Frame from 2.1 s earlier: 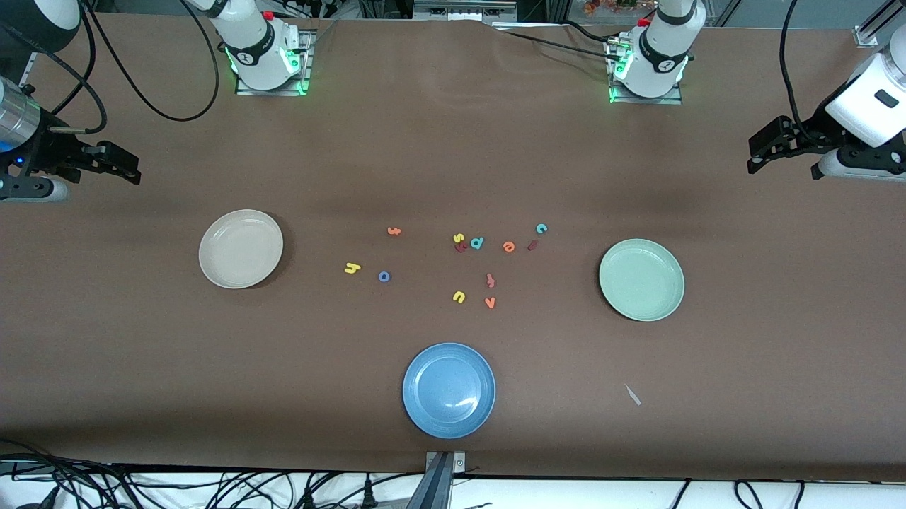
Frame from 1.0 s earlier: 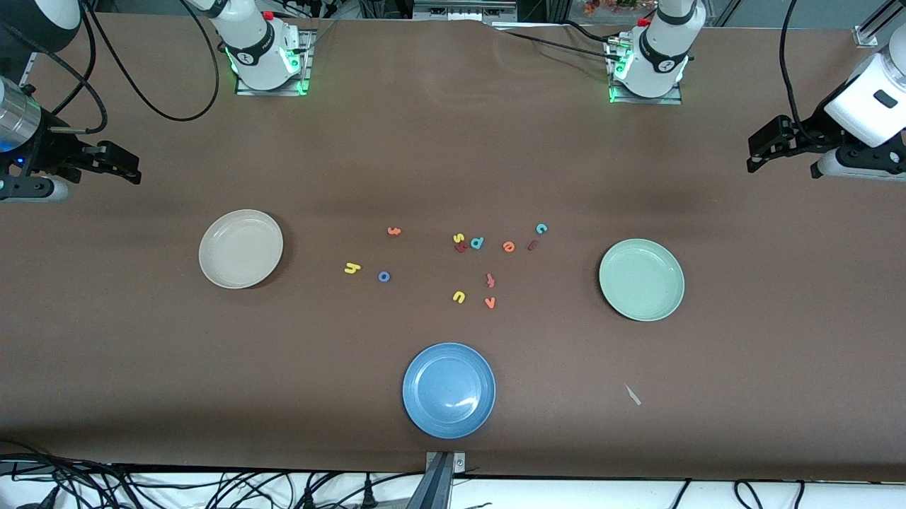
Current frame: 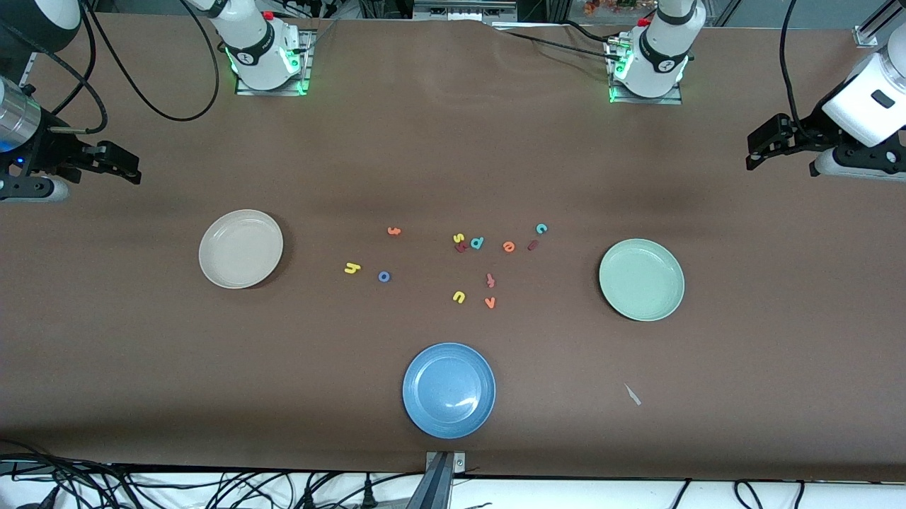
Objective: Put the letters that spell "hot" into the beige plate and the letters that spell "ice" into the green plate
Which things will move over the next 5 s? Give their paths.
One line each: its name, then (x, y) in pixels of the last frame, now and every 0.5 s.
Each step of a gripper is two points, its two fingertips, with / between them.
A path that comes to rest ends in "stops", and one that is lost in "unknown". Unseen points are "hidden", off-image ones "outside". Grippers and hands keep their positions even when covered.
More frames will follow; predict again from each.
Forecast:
robot's left gripper: (750, 165)/(808, 171) (716, 176)/(768, 184) (635, 183)/(681, 198) (540, 209)/(577, 230) (521, 224)/(552, 245) (533, 212)/(559, 234) (535, 217)/(552, 232) (535, 219)/(549, 233) (537, 225)/(545, 233) (549, 226)/(555, 232) (619, 258)/(625, 265)
robot's right gripper: (82, 178)/(137, 179) (82, 178)/(137, 179) (82, 178)/(137, 179) (82, 178)/(137, 179) (82, 178)/(137, 180) (82, 178)/(137, 180) (81, 178)/(136, 180) (86, 181)/(140, 182) (123, 199)/(174, 197) (186, 218)/(232, 221) (254, 227)/(296, 233)

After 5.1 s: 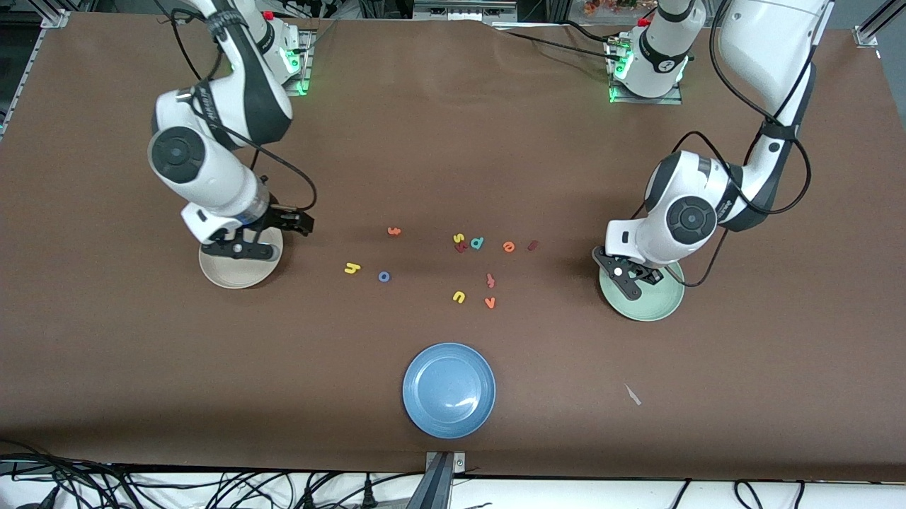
dark red letter i: (532, 245) (532, 245) hidden hidden hidden hidden hidden hidden hidden hidden (630, 283)
robot's left gripper: (621, 260)/(627, 267) (604, 255)/(626, 281) (548, 236)/(578, 262) (511, 222)/(540, 244) (517, 235)/(538, 252) (527, 238)/(542, 249) (542, 248)/(544, 249) (606, 268)/(609, 269) (628, 269)/(633, 274) (595, 260)/(623, 283) (530, 239)/(567, 255)
robot's right gripper: (262, 228)/(304, 232) (305, 249)/(343, 240) (321, 260)/(350, 236) (326, 277)/(350, 248) (333, 286)/(354, 257) (339, 283)/(355, 261) (347, 278)/(355, 267) (348, 277)/(354, 269) (322, 274)/(329, 266) (262, 266)/(272, 260) (237, 259)/(248, 256)

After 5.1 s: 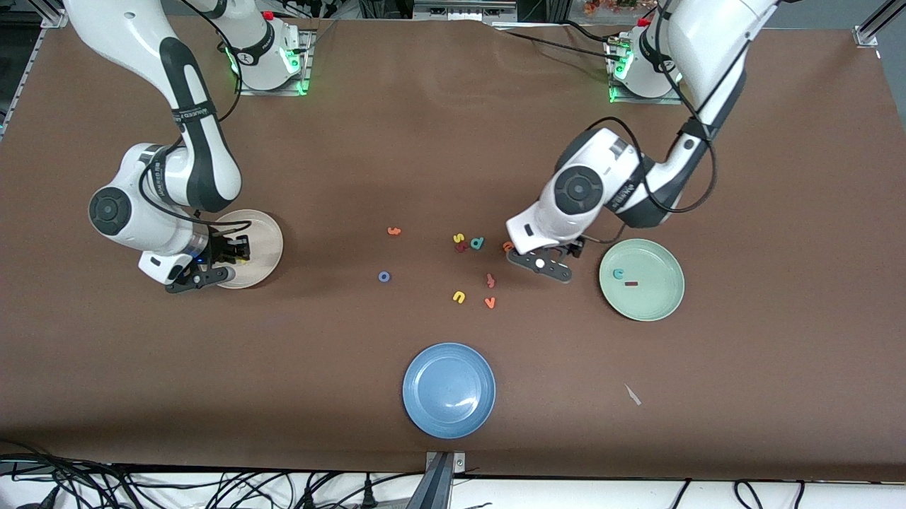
robot's left gripper: (521, 235)/(559, 249) (510, 244)/(548, 244) (490, 247)/(522, 238) (496, 249)/(520, 242) (495, 246)/(516, 240) (497, 246)/(513, 241) (501, 246)/(510, 243) (540, 257)/(550, 256) (592, 266)/(602, 267) (633, 273)/(650, 278) (616, 268)/(654, 281)
robot's right gripper: (233, 260)/(246, 256) (235, 260)/(271, 257) (289, 259)/(325, 267) (334, 274)/(370, 282) (352, 277)/(388, 283) (362, 273)/(397, 277) (367, 273)/(394, 277) (370, 274)/(390, 276) (374, 275)/(386, 277) (377, 275)/(388, 276) (356, 276)/(367, 277)

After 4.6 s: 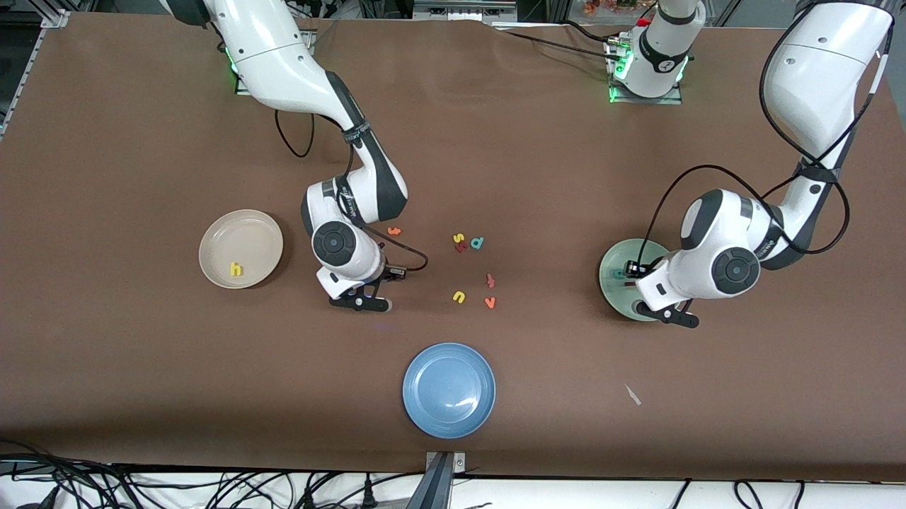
robot's left gripper: (629, 273)/(651, 279) (617, 265)/(656, 278) (658, 226)/(708, 242) (711, 206)/(769, 218) (748, 204)/(805, 215) (735, 202)/(791, 213) (752, 196)/(807, 206) (749, 193)/(805, 203) stops
robot's right gripper: (378, 275)/(389, 276) (347, 275)/(359, 275) (276, 259)/(288, 258) (240, 247)/(252, 245) (241, 241)/(276, 244) (313, 229)/(340, 253) (359, 219)/(376, 250) (383, 218)/(397, 248) (389, 220)/(401, 248) (392, 224)/(402, 247) (395, 230)/(401, 244)

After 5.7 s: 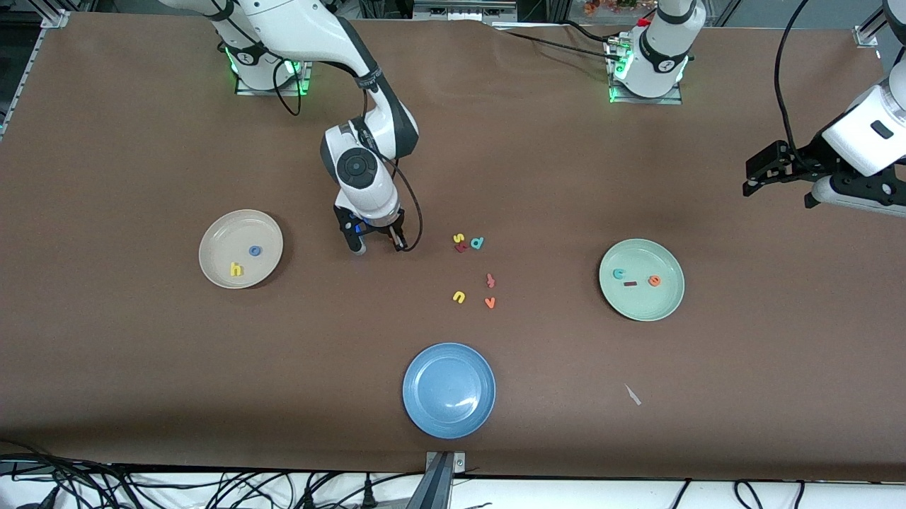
robot's right gripper: (397, 235)/(400, 241) (398, 236)/(401, 242) (360, 224)/(366, 228) (279, 213)/(286, 214) (242, 225)/(250, 225) (227, 237)/(253, 237) (233, 235)/(271, 239) (240, 233)/(279, 241) (170, 211)/(214, 212) (97, 151)/(151, 151) (90, 145)/(145, 145)

